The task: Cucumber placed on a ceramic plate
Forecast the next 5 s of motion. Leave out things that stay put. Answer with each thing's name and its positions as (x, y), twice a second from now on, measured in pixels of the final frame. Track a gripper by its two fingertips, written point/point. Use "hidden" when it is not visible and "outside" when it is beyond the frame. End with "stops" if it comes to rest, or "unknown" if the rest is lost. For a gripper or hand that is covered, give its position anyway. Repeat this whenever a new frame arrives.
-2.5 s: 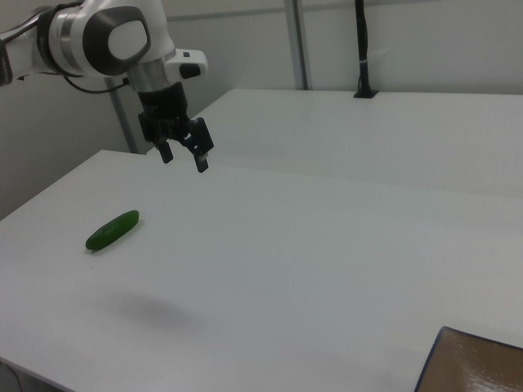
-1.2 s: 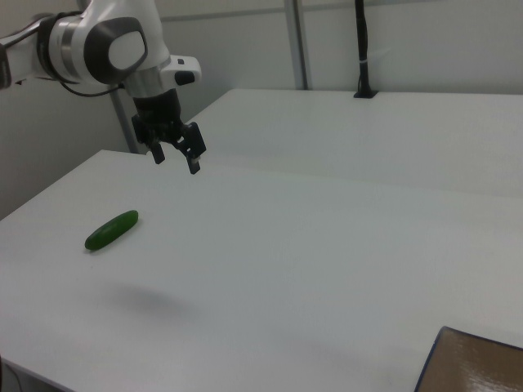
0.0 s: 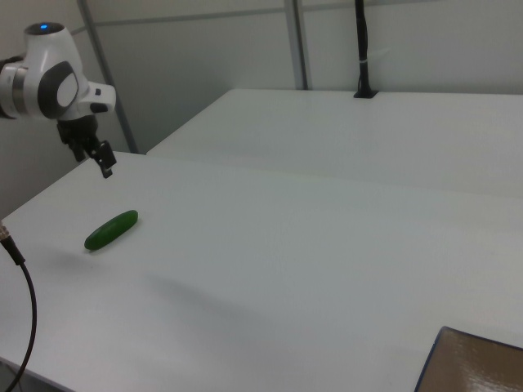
green cucumber: (111, 230) (111, 230) (111, 230) (111, 230) (111, 230) (112, 218) (114, 204) (128, 192) (167, 182) (207, 184) (248, 196)
gripper: (108, 175)/(83, 160) (95, 192)/(73, 178) (106, 204)/(85, 193) (112, 224)/(91, 214) (117, 232)/(97, 223) (116, 234)/(106, 230) (117, 226)/(107, 223) (132, 194)/(121, 189) (175, 188)/(165, 184) (214, 189)/(201, 186) (257, 196)/(243, 193)

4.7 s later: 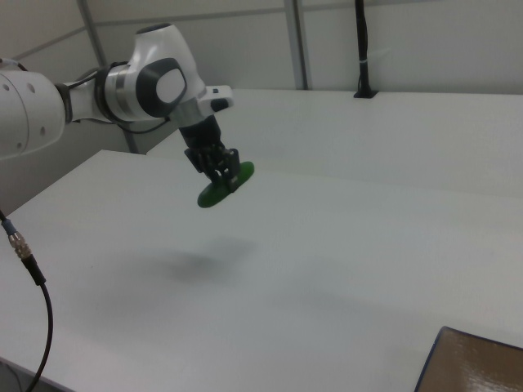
green cucumber: (226, 185) (265, 206) (305, 228) (340, 257) (374, 290) (407, 323) (434, 334) (458, 341) (481, 366) (484, 372) (486, 376)
gripper: (235, 190)/(222, 188) (275, 200)/(260, 197) (314, 230)/(297, 226) (364, 266)/(343, 260) (399, 300)/(375, 292) (426, 335)/(399, 323) (443, 349)/(414, 339) (474, 347)/(445, 340) (479, 348)/(439, 340) (478, 347)/(419, 334) (428, 294)/(379, 272)

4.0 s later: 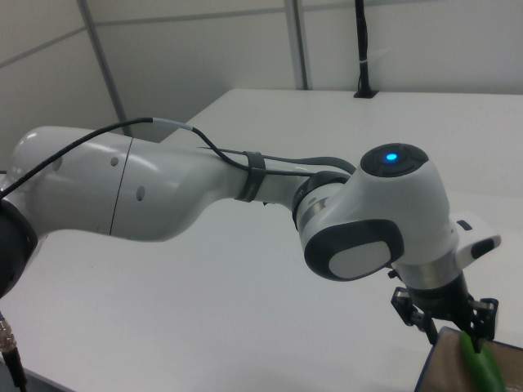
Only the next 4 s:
green cucumber: (482, 367) (484, 372) (486, 376) (488, 381) (484, 381) (481, 382) (479, 382) stops
gripper: (479, 347)/(438, 340) (477, 346)/(418, 333) (425, 289)/(376, 268) (317, 215)/(275, 195) (218, 170)/(182, 155) (195, 176)/(160, 165) (206, 182)/(172, 174) (211, 185)/(178, 177) (217, 184)/(183, 178)

